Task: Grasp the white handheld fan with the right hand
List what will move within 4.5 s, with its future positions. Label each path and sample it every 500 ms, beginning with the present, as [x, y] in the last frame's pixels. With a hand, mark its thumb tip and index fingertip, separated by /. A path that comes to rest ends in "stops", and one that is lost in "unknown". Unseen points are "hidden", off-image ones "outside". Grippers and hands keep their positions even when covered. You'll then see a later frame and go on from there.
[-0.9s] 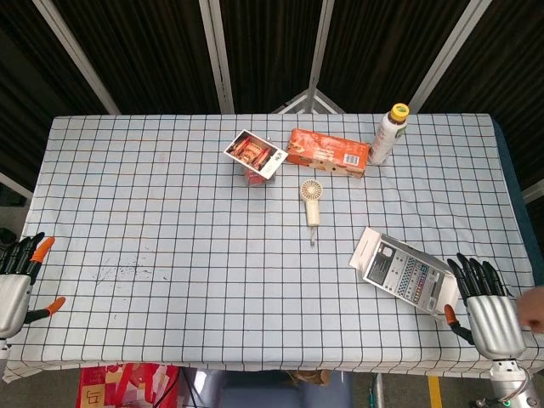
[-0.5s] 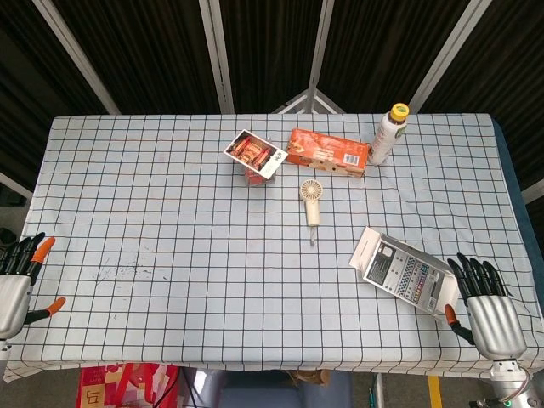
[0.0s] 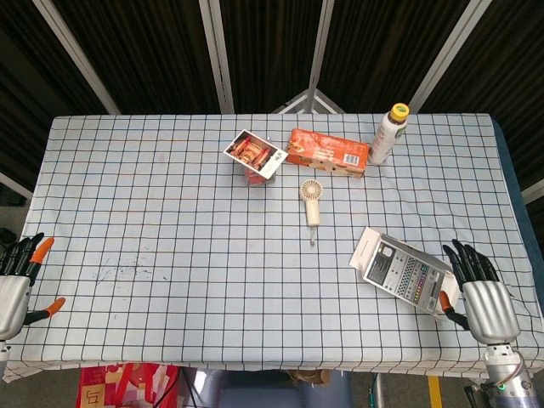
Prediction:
right robot hand: [443, 292]/[444, 246] [389, 237]/[384, 197] [341, 234]/[334, 201] [319, 232]/[313, 203] [317, 232]/[312, 201] [316, 232]/[312, 202] [315, 234]/[312, 203] [315, 223]/[311, 192] [352, 224]/[347, 186] [418, 278]/[416, 230]

